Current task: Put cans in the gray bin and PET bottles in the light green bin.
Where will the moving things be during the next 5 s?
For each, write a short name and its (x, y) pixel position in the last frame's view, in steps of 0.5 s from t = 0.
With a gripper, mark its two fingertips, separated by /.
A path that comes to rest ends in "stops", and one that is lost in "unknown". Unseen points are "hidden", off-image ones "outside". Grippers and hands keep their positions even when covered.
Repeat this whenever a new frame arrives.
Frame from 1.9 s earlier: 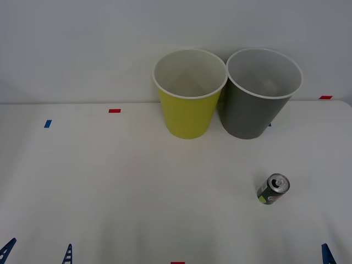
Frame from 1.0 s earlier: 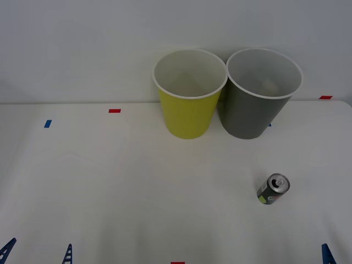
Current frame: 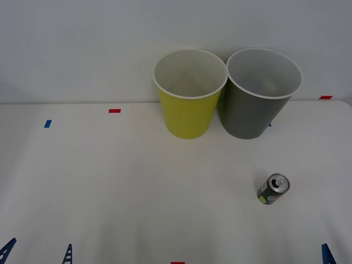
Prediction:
robot's right gripper: (327, 247)/outside (327, 247)/outside (327, 247)/outside (327, 247)/outside (318, 247)/outside (311, 256)/outside (289, 242)/(335, 237) (273, 217)/(313, 211) (265, 201)/(303, 196) (261, 189)/(297, 183) (257, 181)/(292, 175)

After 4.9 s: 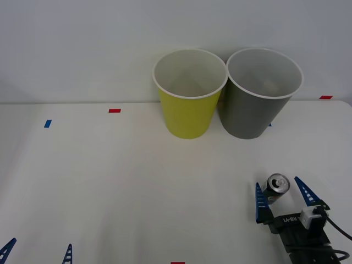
black soda can: (273, 189) (273, 189) (278, 190) (282, 185) (284, 158) (288, 131) (294, 105) (308, 73) (312, 39) (301, 31) (292, 28)
robot's right gripper: (258, 183)/(294, 177) (260, 179)/(289, 175) (276, 178)/(277, 178) (276, 173)/(277, 173) (276, 146)/(277, 146) (283, 118)/(283, 118) (287, 95)/(287, 95) (305, 55)/(306, 56) (307, 23)/(307, 23) (295, 15)/(295, 15) (286, 15)/(287, 15)

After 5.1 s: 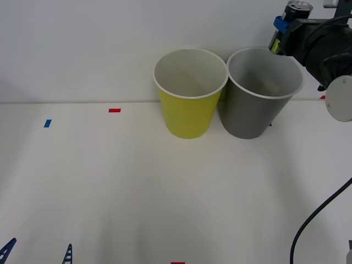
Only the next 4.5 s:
black soda can: (290, 28) (268, 73) hidden hidden hidden hidden hidden hidden hidden hidden
robot's right gripper: (285, 15)/(286, 15) (274, 13)/(297, 13) (282, 10)/(330, 7) (298, 53)/(350, 47) (304, 78)/outside (315, 122)/outside (326, 180)/outside (331, 222)/outside (324, 241)/outside (324, 241)/outside

